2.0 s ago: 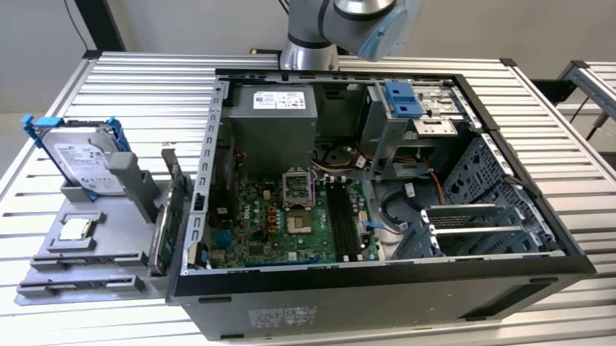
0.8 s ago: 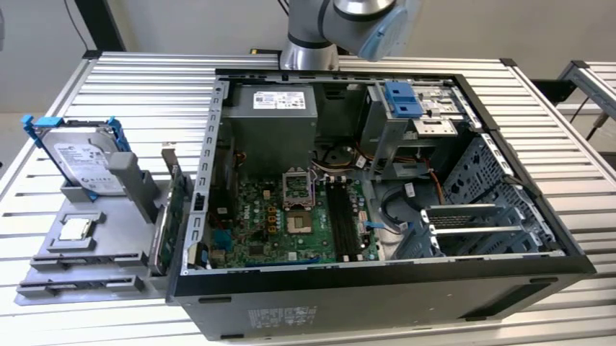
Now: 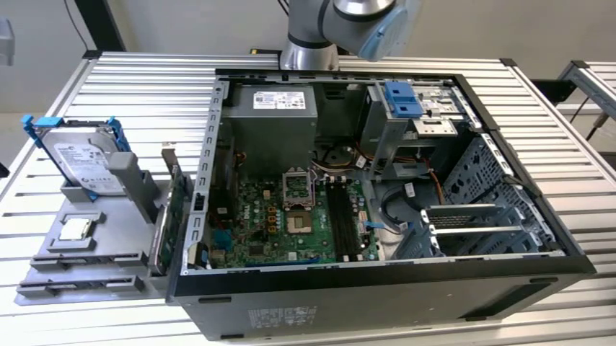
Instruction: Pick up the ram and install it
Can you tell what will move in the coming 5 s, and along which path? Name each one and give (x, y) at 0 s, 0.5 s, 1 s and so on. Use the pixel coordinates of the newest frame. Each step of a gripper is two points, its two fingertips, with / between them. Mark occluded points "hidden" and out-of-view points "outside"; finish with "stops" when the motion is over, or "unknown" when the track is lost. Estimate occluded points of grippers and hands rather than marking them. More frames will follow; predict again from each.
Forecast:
black robot gripper: (9, 173)/(0, 199) (13, 180)/(0, 206) (16, 185)/(1, 212) (19, 191)/(3, 219) (22, 198)/(6, 226) (24, 205)/(9, 234) (27, 212)/(13, 242) (30, 220)/(17, 249) (34, 225)/(22, 254) (39, 229)/(27, 259) (44, 234)/(32, 263)

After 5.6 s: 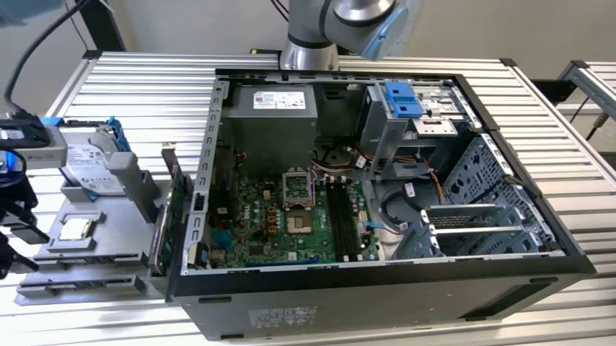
black robot gripper: (49, 239)/(38, 268) (53, 243)/(43, 272) (56, 247)/(47, 275) (60, 250)/(51, 278) (64, 254)/(55, 281) (66, 257)/(57, 285) (67, 262)/(58, 290) (69, 267)/(60, 295) (73, 270)/(64, 298) (76, 273)/(67, 299) (77, 274)/(68, 300)

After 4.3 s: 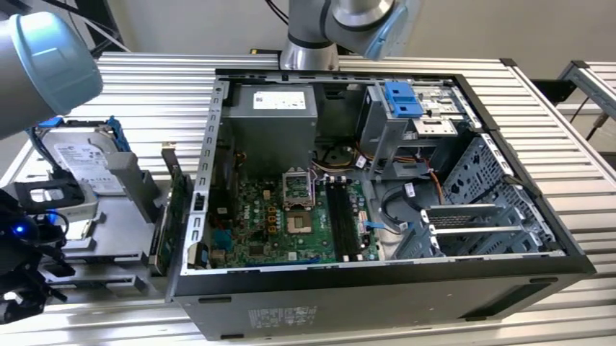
RAM stick: (79, 286) (79, 286) (79, 287) (78, 287) (71, 282) (64, 277) (58, 271) (53, 264) (48, 259) (43, 255) (36, 250)
black robot gripper: (75, 272)/(66, 299) (76, 273)/(68, 300) (76, 278)/(70, 296) (75, 284)/(73, 289) (68, 279)/(66, 285) (61, 275)/(60, 280) (54, 270)/(52, 275) (46, 264)/(43, 269) (38, 259)/(36, 265) (32, 254)/(29, 260) (23, 248)/(20, 254)

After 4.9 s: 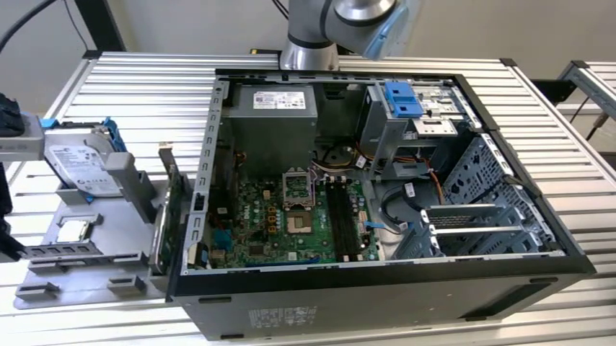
RAM stick: (38, 251) (29, 245) (18, 237) (10, 228) (4, 214) (2, 201) (1, 191) (2, 191) (13, 190) (41, 188) (64, 188)
black robot gripper: (25, 250)/(22, 256) (15, 242)/(13, 247) (5, 233)/(2, 238) outside outside outside outside outside outside (13, 184)/(10, 191) (40, 183)/(37, 191)

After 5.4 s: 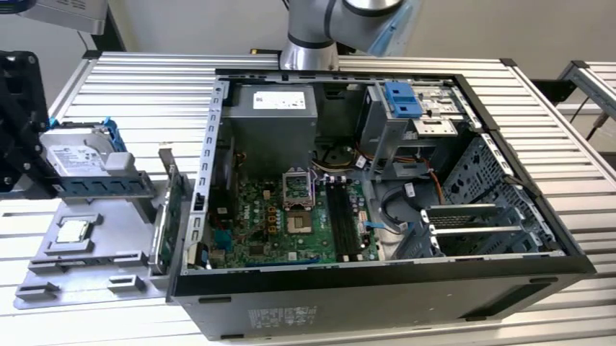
RAM stick: (81, 187) (111, 186) (134, 185) (162, 184) (190, 183) (216, 182) (243, 181) (269, 180) (291, 179) (317, 177) (342, 177)
black robot gripper: (61, 183)/(57, 190) (94, 181)/(91, 189) (118, 180)/(115, 187) (148, 178)/(146, 186) (178, 177)/(175, 184) (206, 176)/(204, 183) (234, 175)/(233, 182) (263, 174)/(262, 182) (288, 173)/(287, 181) (315, 172)/(315, 179) (343, 171)/(343, 179)

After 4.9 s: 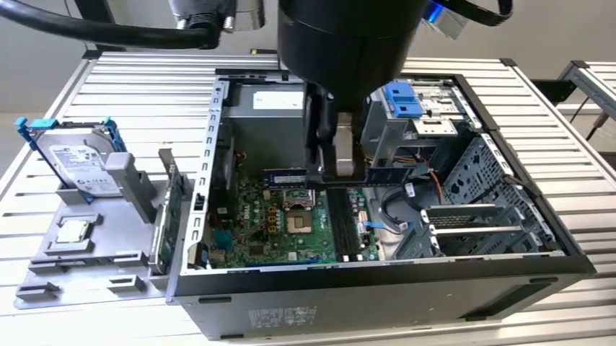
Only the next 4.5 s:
RAM stick: (338, 177) (360, 176) (384, 175) (400, 175) (400, 175) (396, 165) (389, 150) (384, 138) (380, 125) (376, 113)
black robot gripper: (338, 171)/(338, 179) (361, 170)/(362, 178) (387, 170)/(389, 177) (403, 169)/(406, 177) (403, 169)/(406, 177) (398, 158)/(401, 165) (391, 143)/(394, 150) (386, 131)/(389, 138) (381, 117)/(384, 124) (377, 106)/(379, 111)

